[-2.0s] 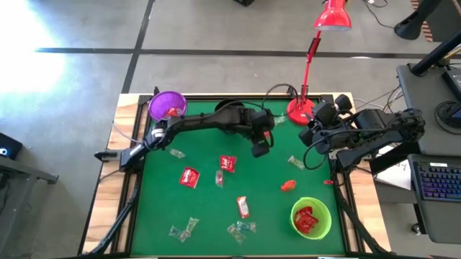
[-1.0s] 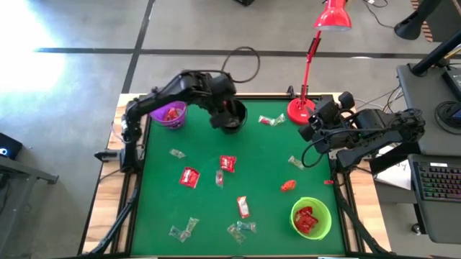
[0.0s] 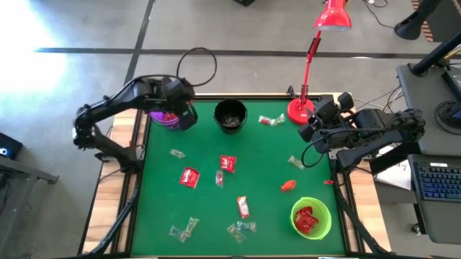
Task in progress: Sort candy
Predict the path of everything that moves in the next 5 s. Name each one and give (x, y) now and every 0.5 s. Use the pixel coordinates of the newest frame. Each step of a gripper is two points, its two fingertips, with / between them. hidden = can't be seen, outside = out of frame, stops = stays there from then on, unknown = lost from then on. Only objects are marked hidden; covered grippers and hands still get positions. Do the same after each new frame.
small red wrapped candy: (189, 103) (179, 103) (172, 105) hidden hidden hidden hidden hidden (174, 113) (174, 113) hidden
robot's left gripper: (185, 104)/(186, 104) (173, 103)/(173, 103) (166, 100)/(167, 100) (168, 102)/(169, 103) (169, 105)/(170, 105) (170, 106)/(174, 109) (178, 104)/(181, 108) (174, 109)/(176, 114) (175, 106)/(177, 111) (176, 110)/(177, 114) (176, 117)/(178, 121)
robot's right gripper: (306, 108)/(311, 103) (306, 108)/(311, 103) (306, 108)/(311, 103) (306, 108)/(311, 103) (306, 108)/(311, 103) (306, 108)/(311, 103) (291, 118)/(295, 114) (253, 128)/(261, 122) (236, 140)/(243, 136) (227, 149)/(235, 146) (227, 156)/(235, 154)

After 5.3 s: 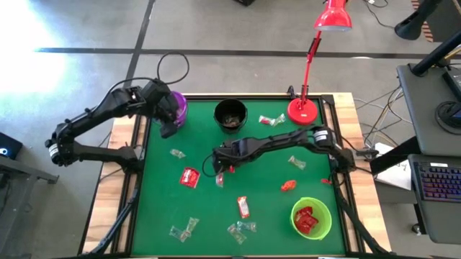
red square candy packet: (228, 163) (228, 164) (230, 165) hidden hidden hidden (291, 198) (304, 212) (305, 217) (303, 224) (303, 221)
robot's right gripper: (226, 163)/(234, 161) (226, 166)/(233, 163) (229, 165)/(230, 164) (238, 161)/(238, 161) (260, 168)/(260, 168) (280, 184)/(280, 183) (299, 205)/(299, 205) (315, 221)/(316, 221) (314, 221)/(318, 220) (304, 206)/(311, 205) (284, 174)/(291, 172)

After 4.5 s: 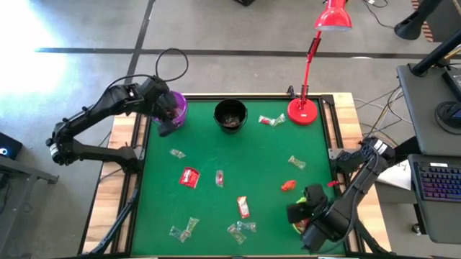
robot's left gripper: (175, 112)/(177, 117) (178, 111)/(179, 116) (188, 112)/(189, 117) (199, 125)/(199, 129) (196, 154)/(195, 158) (199, 154)/(198, 158) (199, 142)/(198, 147) (187, 139)/(187, 143) (185, 140)/(185, 140) (185, 139)/(186, 144) (217, 156)/(214, 162)
robot's right gripper: (304, 206)/(311, 205) (284, 174)/(291, 172) (281, 157)/(288, 154) (284, 145)/(291, 142) stops

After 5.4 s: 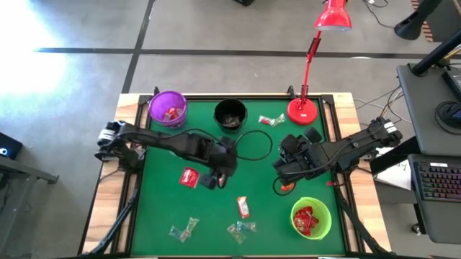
red and white candy bar: (243, 207) (243, 207) (243, 207) (244, 206) (244, 205) (244, 203) (241, 189) (235, 167) (228, 147) (221, 130) (213, 112)
robot's left gripper: (230, 165)/(227, 170) (235, 182)/(232, 187) (242, 196)/(237, 200) (242, 199)/(235, 204) (246, 200)/(239, 205) (241, 198)/(239, 200) (231, 185)/(231, 185) (226, 167)/(226, 167) (221, 141)/(221, 141) (213, 121)/(213, 121) (206, 113)/(206, 113)
robot's right gripper: (284, 145)/(290, 140) (287, 137)/(293, 132) (297, 120)/(304, 116) (298, 119)/(304, 115) (298, 120)/(304, 115) (298, 120)/(304, 116) (298, 120)/(304, 116) (300, 120)/(306, 115) (295, 120)/(301, 115) (276, 122)/(279, 116) (251, 117)/(255, 111)

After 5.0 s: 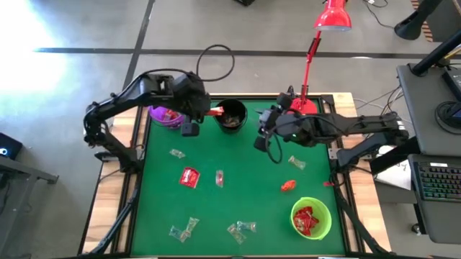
red and white candy bar: (213, 112) (218, 106) (220, 113) (215, 108) (190, 98) (177, 109) (173, 111) stops
robot's left gripper: (206, 113)/(206, 113) (214, 110)/(214, 110) (216, 116)/(216, 116) (217, 113)/(217, 113) (185, 97)/(185, 97) (170, 112)/(170, 112) (163, 108)/(163, 108) (164, 109)/(166, 111) (171, 113)/(173, 115) (175, 128)/(177, 130) (177, 129)/(178, 131)
robot's right gripper: (251, 117)/(255, 111) (230, 120)/(234, 111) (223, 116)/(227, 108) (223, 118)/(227, 109) (225, 118)/(229, 110) (225, 118)/(229, 110) (225, 118)/(229, 110) (225, 118)/(229, 110) (231, 117)/(235, 109) (234, 116)/(239, 110) (231, 135)/(236, 129)

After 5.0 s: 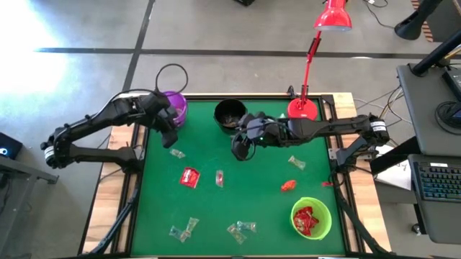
robot's right gripper: (231, 135)/(236, 129) (223, 150)/(228, 145) (208, 163)/(215, 159) (213, 175)/(220, 171) (219, 179)/(225, 175) (220, 181)/(225, 178) (223, 180)/(223, 180) (225, 156)/(226, 156) (231, 121)/(231, 121) (231, 110)/(231, 110) (234, 104)/(234, 103)

